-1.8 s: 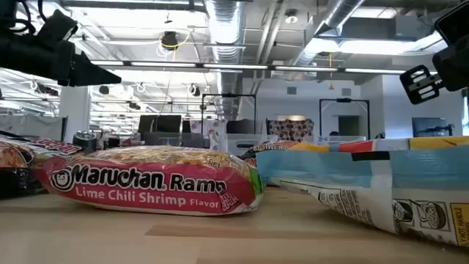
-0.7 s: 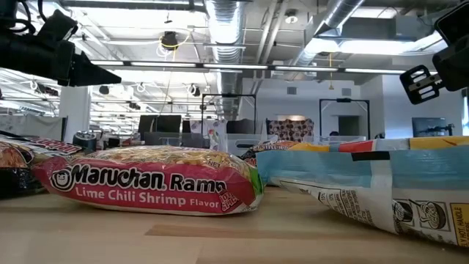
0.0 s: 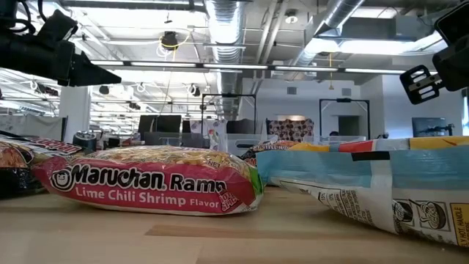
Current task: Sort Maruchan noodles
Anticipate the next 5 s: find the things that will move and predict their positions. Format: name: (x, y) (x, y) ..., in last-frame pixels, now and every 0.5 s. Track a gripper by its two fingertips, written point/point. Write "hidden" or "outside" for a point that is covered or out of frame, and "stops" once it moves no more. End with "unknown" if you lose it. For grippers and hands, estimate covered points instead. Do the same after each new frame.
robot's right gripper: (449, 62)/(443, 65) (449, 61)/(443, 65) (449, 62)/(443, 65) (450, 62)/(443, 65) (449, 62)/(443, 65) (446, 63)/(440, 65) (445, 60)/(439, 62) (440, 40)/(435, 45) (440, 39)/(435, 44) outside/(420, 14) outside

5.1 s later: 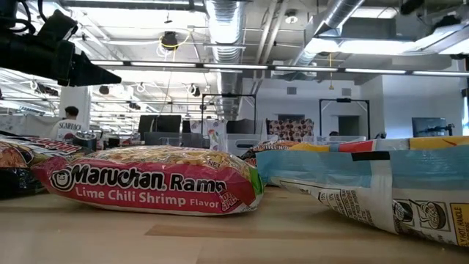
robot's right gripper: outside outside (352, 3)/(356, 18) (355, 49)/(366, 63) (349, 62)/(361, 77) (379, 108)/(396, 114) (396, 133)/(413, 133) (409, 160)/(424, 155) (426, 175)/(433, 169) (424, 164)/(426, 163) (415, 140)/(415, 140)

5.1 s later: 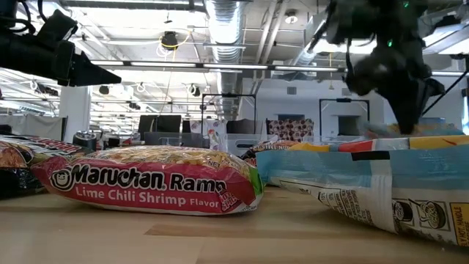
light blue noodle packet: (412, 133) (375, 113) (339, 92) (302, 72) (319, 99) (322, 113) (326, 128) (330, 140) (332, 142) (334, 143) (335, 147)
robot's right gripper: (406, 133)/(406, 133) (335, 60)/(335, 61) (302, 42)/(303, 42) (305, 68)/(305, 68) (319, 95)/(319, 95) (320, 112)/(320, 112) (323, 133)/(323, 132) (328, 138)/(328, 135) (333, 140)/(333, 135) (336, 141)/(335, 133) (338, 142)/(337, 135)

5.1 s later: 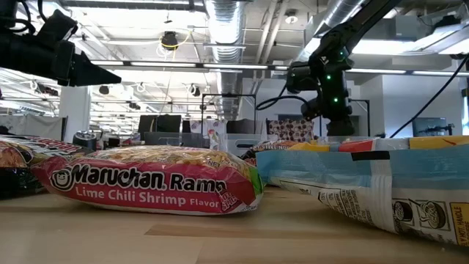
robot's right gripper: (341, 142)/(339, 135) (338, 148)/(339, 146) (344, 149)/(346, 148) (339, 149)/(343, 149) (336, 149)/(342, 149) (338, 168)/(344, 167) (329, 160)/(335, 159) (332, 149)/(339, 148) (329, 130)/(335, 130) (317, 113)/(322, 113) (304, 80)/(308, 82)

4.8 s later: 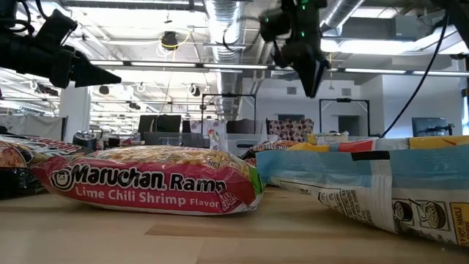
robot's left gripper: (121, 78)/(121, 78) (122, 75)/(122, 75) (123, 66)/(123, 66) (123, 56)/(123, 56) (115, 10)/(113, 3) outside outside (128, 8)/outside (98, 40)/(87, 19) (82, 74)/(72, 54) (65, 124)/(55, 110)
robot's right gripper: (310, 96)/(314, 97) (293, 48)/(296, 52) outside/(314, 7) outside stops

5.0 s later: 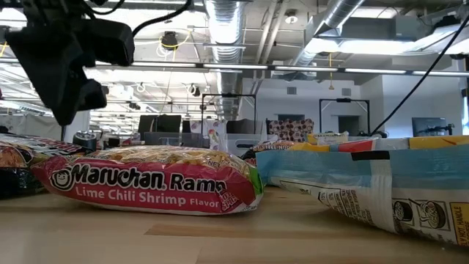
black and orange noodle packet: (23, 164) (23, 164) (22, 164) (22, 164) (24, 160) (32, 155) (65, 145) (96, 141) (97, 150) (99, 155) (101, 157)
robot's left gripper: (65, 124)/(55, 110) (61, 147)/(50, 138) (53, 149)/(41, 140) (38, 164)/(24, 156) (32, 169)/(27, 166) (35, 153)/(35, 153) (92, 106)/(92, 106) (107, 106)/(107, 106) (111, 126)/(110, 124) (120, 132)/(117, 124) (128, 133)/(124, 126)

